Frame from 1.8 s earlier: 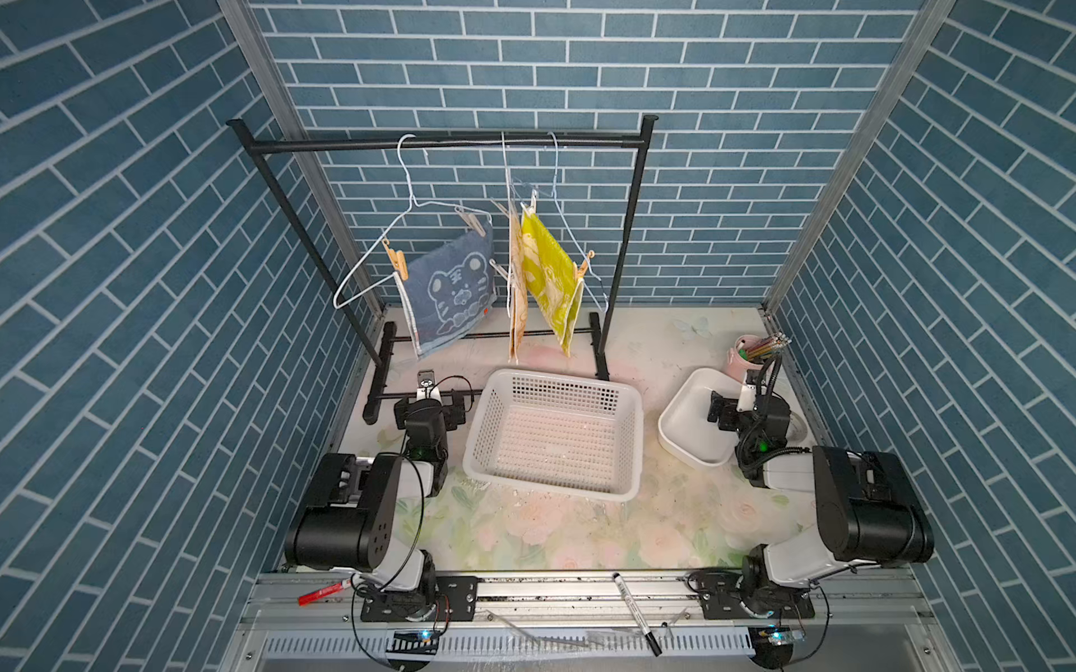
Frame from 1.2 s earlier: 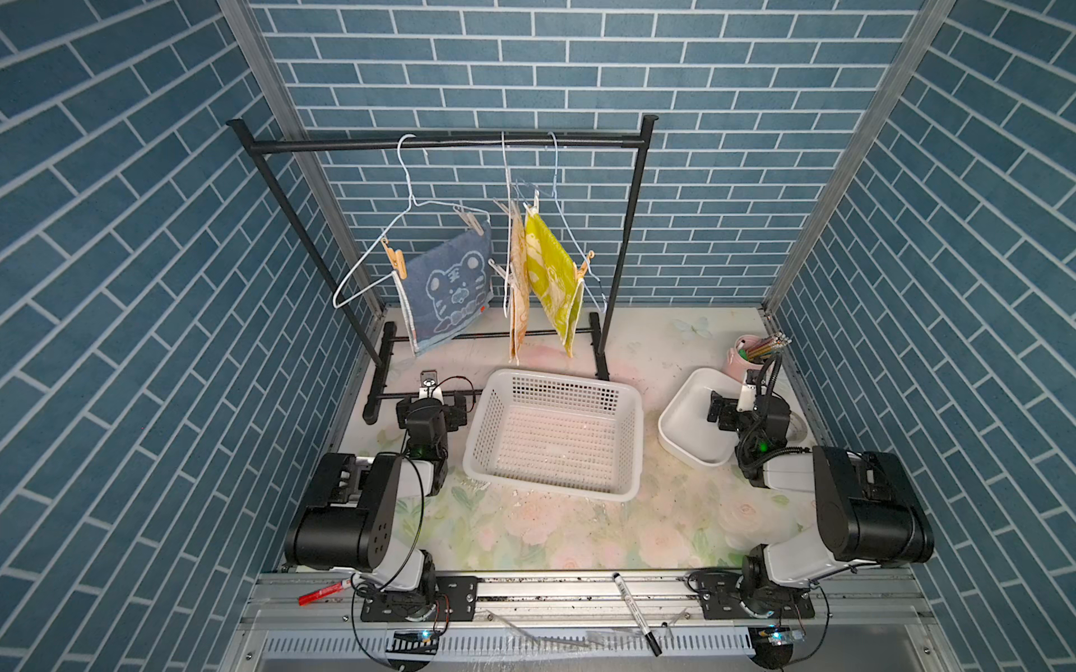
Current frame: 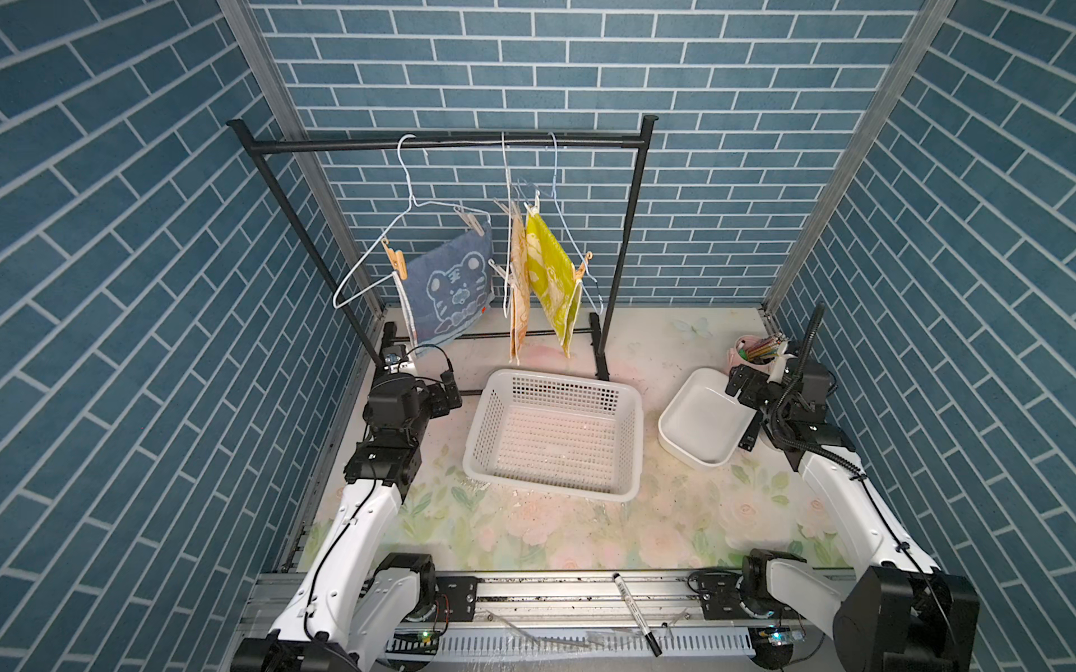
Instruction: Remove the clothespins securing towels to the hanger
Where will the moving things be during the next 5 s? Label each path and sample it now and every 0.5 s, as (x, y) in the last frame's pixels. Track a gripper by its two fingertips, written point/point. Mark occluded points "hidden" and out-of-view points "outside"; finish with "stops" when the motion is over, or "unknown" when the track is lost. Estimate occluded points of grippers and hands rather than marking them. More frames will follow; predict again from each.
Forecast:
small white tray: (704, 417) (704, 417) (704, 417) (698, 413) (691, 409) (686, 406) stops
left gripper: (452, 385)/(461, 402) (491, 402)/(494, 428) (493, 395)/(496, 422) (484, 393)/(489, 420) (475, 391)/(482, 418) (468, 388)/(477, 415) (473, 377)/(480, 404) (478, 367)/(484, 394) stops
right gripper: (735, 370)/(726, 391) (731, 386)/(720, 408) (730, 391)/(718, 415) (724, 384)/(710, 404) (718, 376)/(702, 393) (711, 364)/(697, 380) (704, 339)/(703, 358) (696, 313)/(708, 335) (636, 295)/(649, 316) (596, 290)/(608, 311) (584, 293)/(594, 312)

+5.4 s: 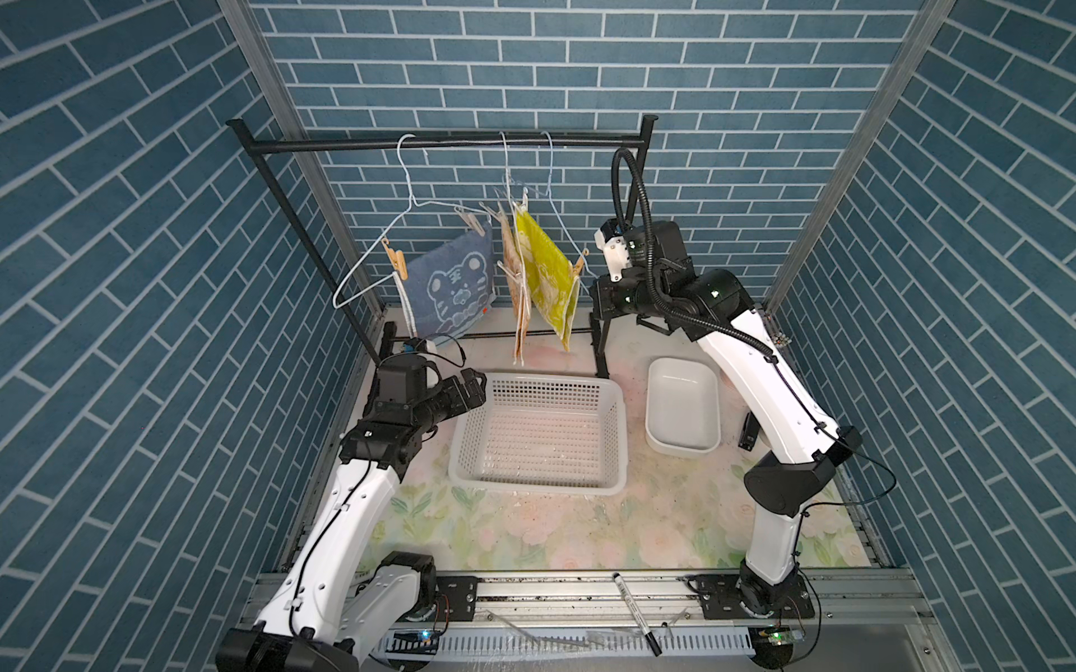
yellow patterned towel: (546, 276) (567, 279) (588, 282) (608, 299) (602, 371) (584, 404) (581, 407) (584, 406) (583, 416) (570, 417) (559, 418)
light blue wire hanger: (551, 228) (580, 226) (609, 224) (629, 239) (613, 308) (600, 334) (596, 340) (592, 341) (593, 345) (586, 351) (572, 357)
orange clothespin: (580, 262) (612, 267) (644, 273) (668, 293) (659, 353) (650, 376) (644, 381) (642, 381) (642, 387) (633, 380) (622, 374)
white clothespin: (523, 200) (547, 199) (572, 198) (587, 217) (572, 277) hidden hidden hidden hidden hidden hidden
left gripper: (481, 373)/(486, 398) (485, 368)/(486, 396) (489, 362)/(486, 393) (505, 355)/(495, 390) (548, 339)/(530, 373) (554, 311)/(549, 347) (560, 292)/(564, 333) (559, 301)/(562, 333) (560, 315)/(562, 334) (563, 333)/(565, 341) (560, 344)/(563, 351)
right gripper: (592, 294)/(597, 309) (623, 300)/(627, 312) (654, 306)/(658, 314) (681, 325)/(684, 330) (684, 380)/(686, 385) (677, 401)/(679, 406) (673, 405)/(675, 410) (670, 404)/(672, 409) (671, 402)/(673, 407) (688, 390)/(676, 409) (674, 385)/(657, 408)

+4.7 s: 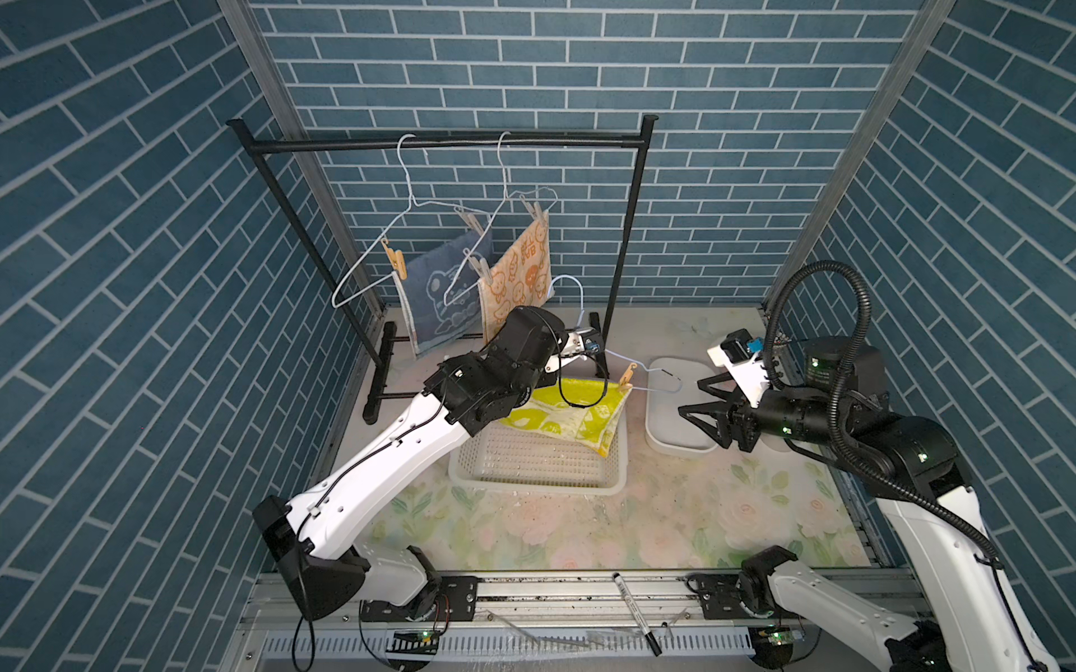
yellow patterned towel: (563, 412) (556, 422) (550, 432) stops
light blue wire hanger: (580, 353) (567, 360) (553, 366) stops
orange clothespin: (627, 373) (618, 375) (609, 378) (607, 378) (607, 378) (607, 387) stops
left gripper: (563, 339)/(567, 346) (557, 348)/(561, 354) (551, 356)/(555, 361) (551, 360)/(555, 365) stops
right gripper: (698, 383)/(678, 410) (658, 386)/(643, 407) (619, 388)/(609, 405) (602, 391)/(592, 410) (602, 390)/(590, 407) (603, 392)/(596, 421) (606, 390)/(603, 425) (609, 385)/(606, 417) (605, 387)/(603, 413) (604, 391)/(602, 405) (600, 391)/(600, 402)

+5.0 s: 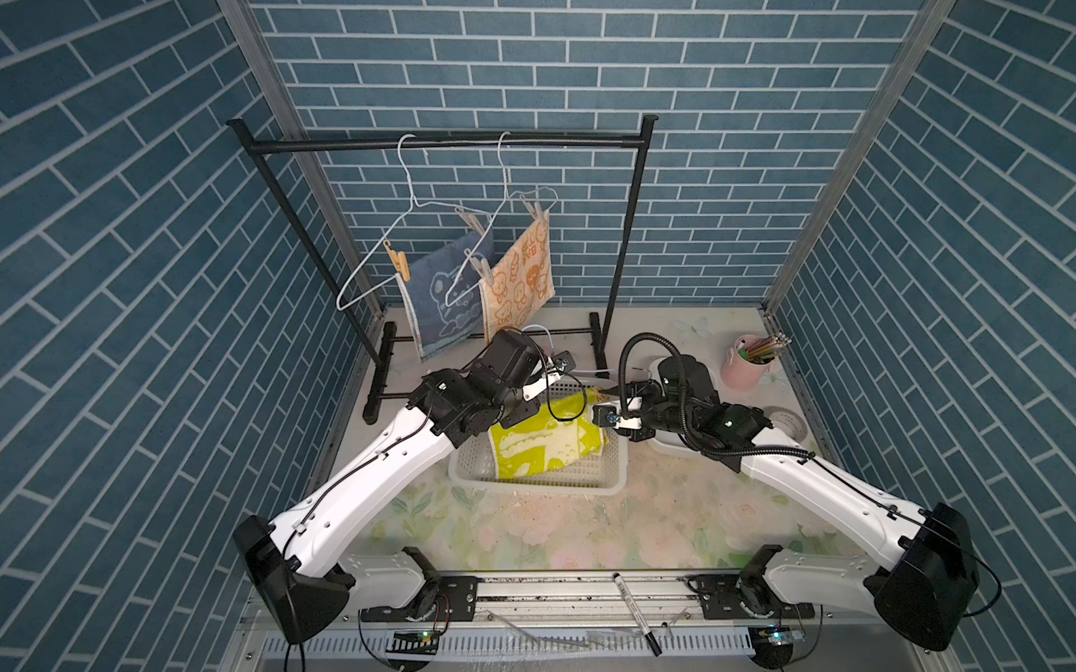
light blue wire hanger: (551, 375) (551, 375) (550, 375) (550, 374) (551, 373) (552, 374) (554, 381) (557, 388) (563, 390) stops
orange clothespin: (604, 395) (604, 396) (610, 398) (623, 403) (659, 419) (671, 437) stops
left gripper: (546, 365)/(550, 370) (546, 365)/(550, 370) (546, 365)/(550, 370) (546, 364)/(550, 369) (546, 363)/(550, 368) (546, 365)/(550, 370) (545, 376)/(549, 382) (545, 386)/(548, 393) (550, 388)/(553, 395) (550, 386)/(553, 393) (541, 372)/(541, 398)
right gripper: (600, 391)/(600, 402) (600, 393)/(600, 403) (607, 395)/(607, 405) (620, 400)/(620, 410) (655, 415)/(655, 427) (667, 420)/(669, 441) (650, 389)/(646, 413) (632, 358)/(622, 385) (582, 370)/(583, 388) (570, 368)/(578, 381) (568, 378)/(572, 385)

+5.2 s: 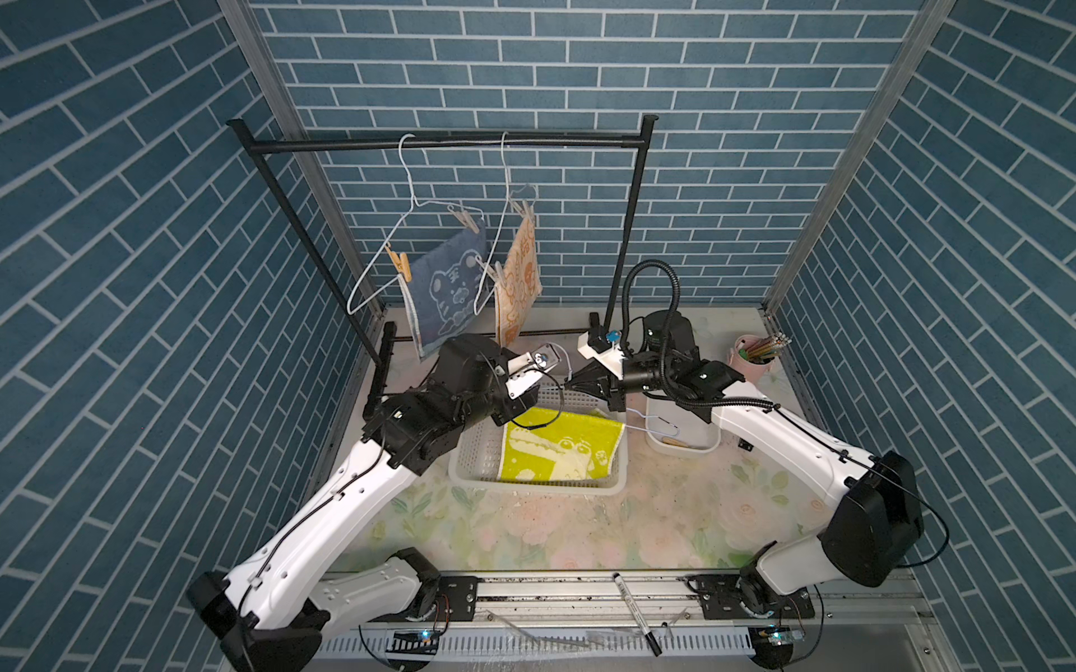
light blue wire hanger: (568, 395) (583, 390) (583, 412) (582, 418) (578, 427) (575, 428) (574, 428) (573, 428) (572, 428) (570, 430) (564, 436)
white clothespin: hidden (533, 371) (535, 386) (533, 390) (531, 396) (530, 398) hidden hidden hidden hidden hidden
left gripper: (538, 366)/(536, 400) (498, 371)/(479, 403) (513, 383)/(484, 407) (523, 390)/(509, 407) (526, 393)/(518, 410) (531, 396)/(525, 412) stops
right gripper: (567, 381)/(570, 386) (577, 390)/(578, 395) (577, 417)/(578, 422) (577, 425)/(578, 430) (573, 435)/(575, 440) (570, 437)/(572, 442) stops

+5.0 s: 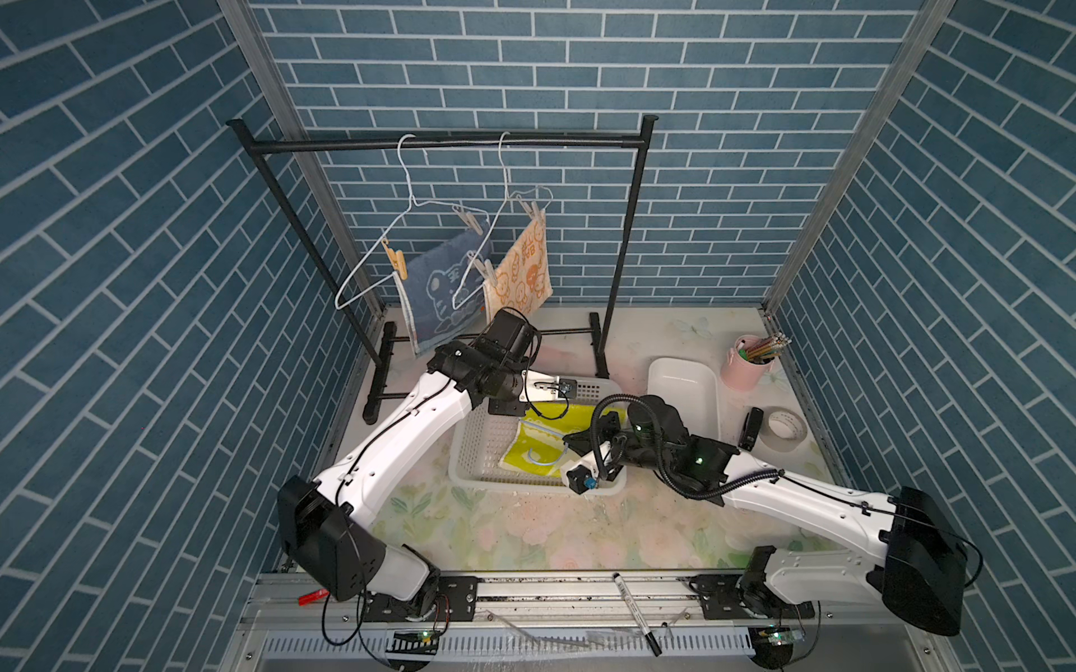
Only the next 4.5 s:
white clothespin: hidden hidden hidden (561, 389) (558, 388) (586, 375) hidden hidden hidden hidden
left gripper: (526, 403)/(525, 412) (533, 399)/(529, 407) (551, 389)/(548, 395) (563, 389)/(560, 398) (562, 384)/(561, 404) (553, 375)/(541, 409) (539, 378)/(528, 414) (529, 384)/(523, 418) (521, 384)/(514, 420) (500, 385)/(498, 422)
right gripper: (562, 437)/(563, 442) (567, 439)/(575, 455) (583, 418)/(590, 444) (564, 386)/(567, 403) (556, 385)/(558, 396) (586, 375)/(588, 381) (643, 394)/(646, 401) (677, 409)/(681, 423) (666, 405)/(678, 429) (617, 414)/(629, 444)

